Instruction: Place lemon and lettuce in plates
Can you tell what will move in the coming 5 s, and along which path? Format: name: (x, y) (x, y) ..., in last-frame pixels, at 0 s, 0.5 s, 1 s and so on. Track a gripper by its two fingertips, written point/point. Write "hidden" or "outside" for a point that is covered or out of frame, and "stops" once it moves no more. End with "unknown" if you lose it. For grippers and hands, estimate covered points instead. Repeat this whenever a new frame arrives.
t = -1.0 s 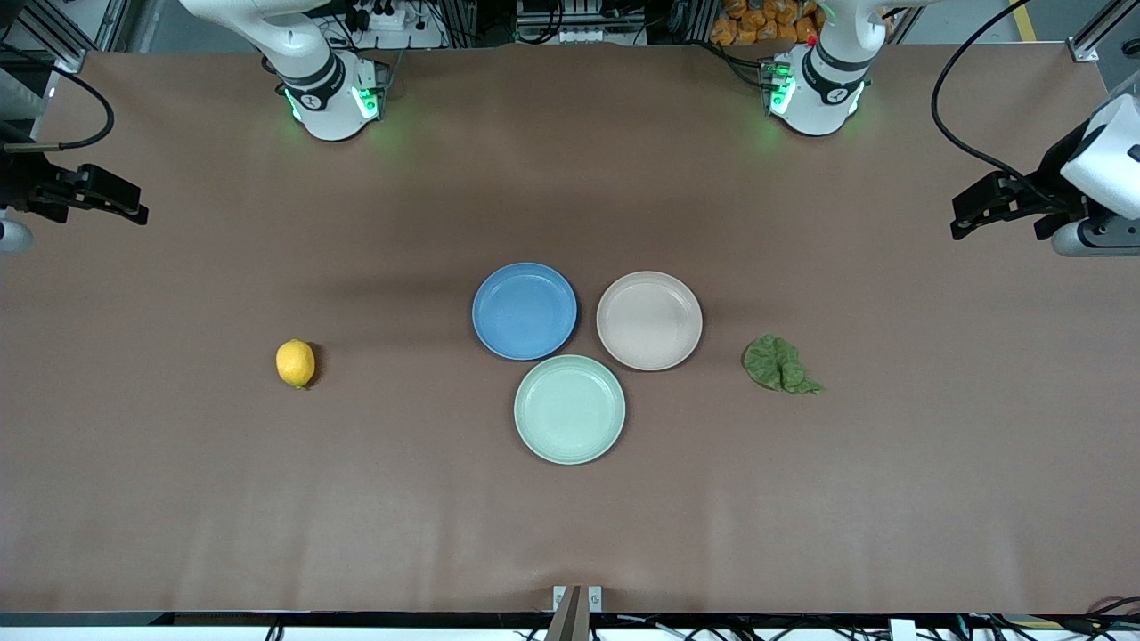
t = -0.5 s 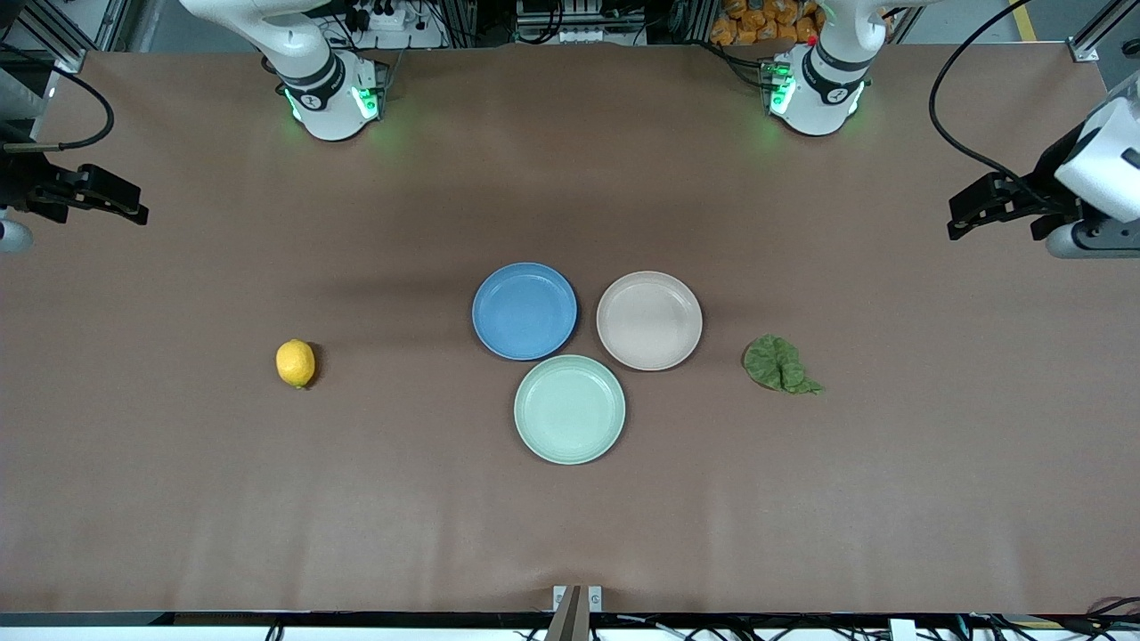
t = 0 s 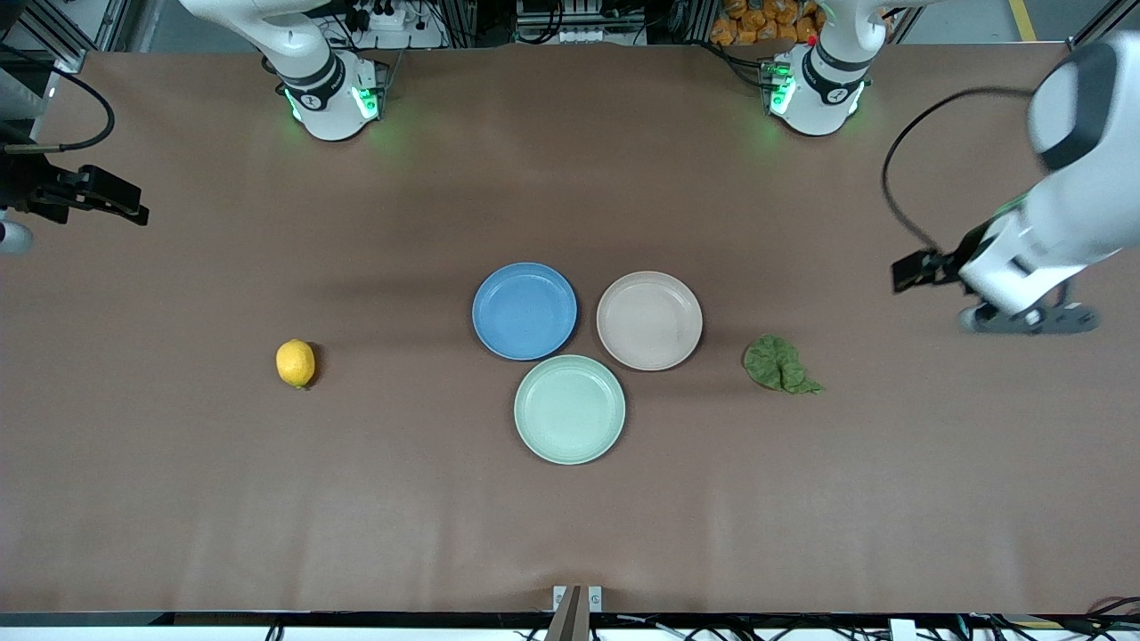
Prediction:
green lettuce leaf: (780, 365) (780, 365) (780, 365) (781, 366) (786, 371) (790, 377) hidden hidden hidden hidden (661, 313)
robot's left gripper: (896, 289)/(961, 290) (809, 335)/(861, 334) (768, 353)/(813, 350) (766, 362)/(803, 361) (782, 366)/(790, 366) (789, 370)/(790, 370) (746, 345)/(747, 344) (692, 324)/(693, 324) (668, 310)/(669, 310) (648, 319)/(674, 309) (691, 340)/(744, 325)
robot's right gripper: (72, 217)/(145, 218) (87, 225)/(159, 226) (101, 234)/(171, 234) (146, 272)/(210, 270) (188, 316)/(246, 314) (230, 335)/(282, 333) (254, 339)/(303, 336) (268, 349)/(314, 347) (276, 358)/(322, 355) (288, 360)/(319, 357) (294, 359)/(322, 356)

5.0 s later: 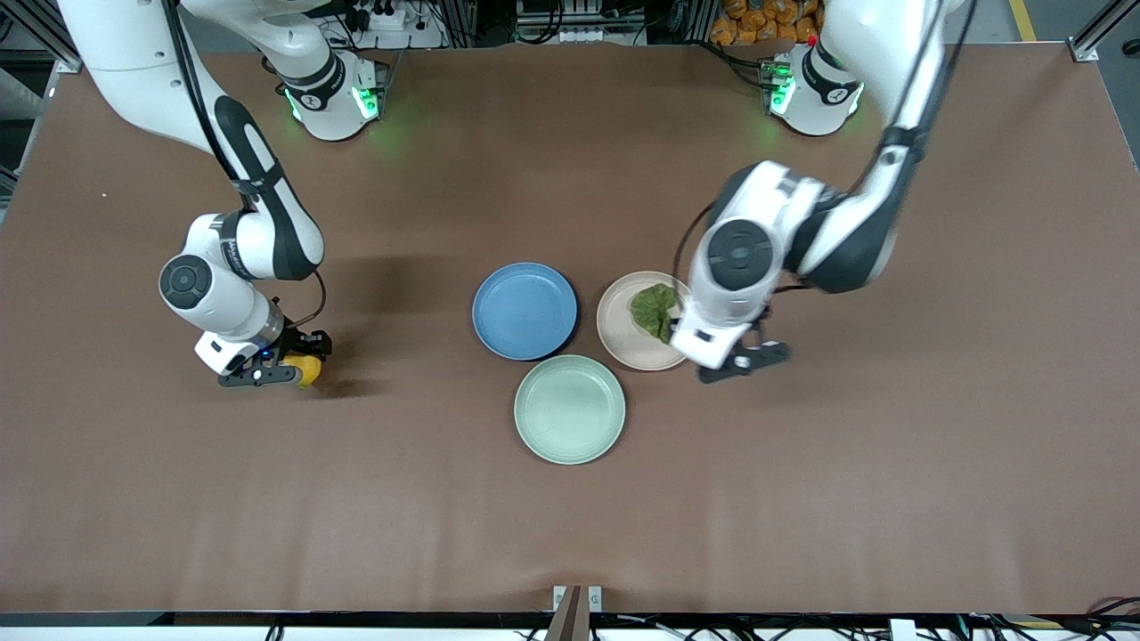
yellow lemon: (301, 367) (346, 356) (425, 337) (490, 321) (507, 317) (520, 313) stops
robot's left gripper: (689, 340)/(742, 324) (818, 335)/(883, 327) (884, 285)/(955, 276) (906, 247)/(974, 238) (924, 244)/(993, 237) (941, 240)/(1009, 234) (948, 234)/(1020, 227) stops
robot's right gripper: (293, 359)/(322, 356) (337, 351)/(367, 345) (424, 328)/(454, 324) (485, 315)/(514, 313) (506, 308)/(534, 306) (499, 309)/(540, 306) (495, 319)/(541, 316) (449, 330)/(500, 327) (348, 342)/(402, 331) (250, 334)/(307, 324) (181, 306)/(240, 302)

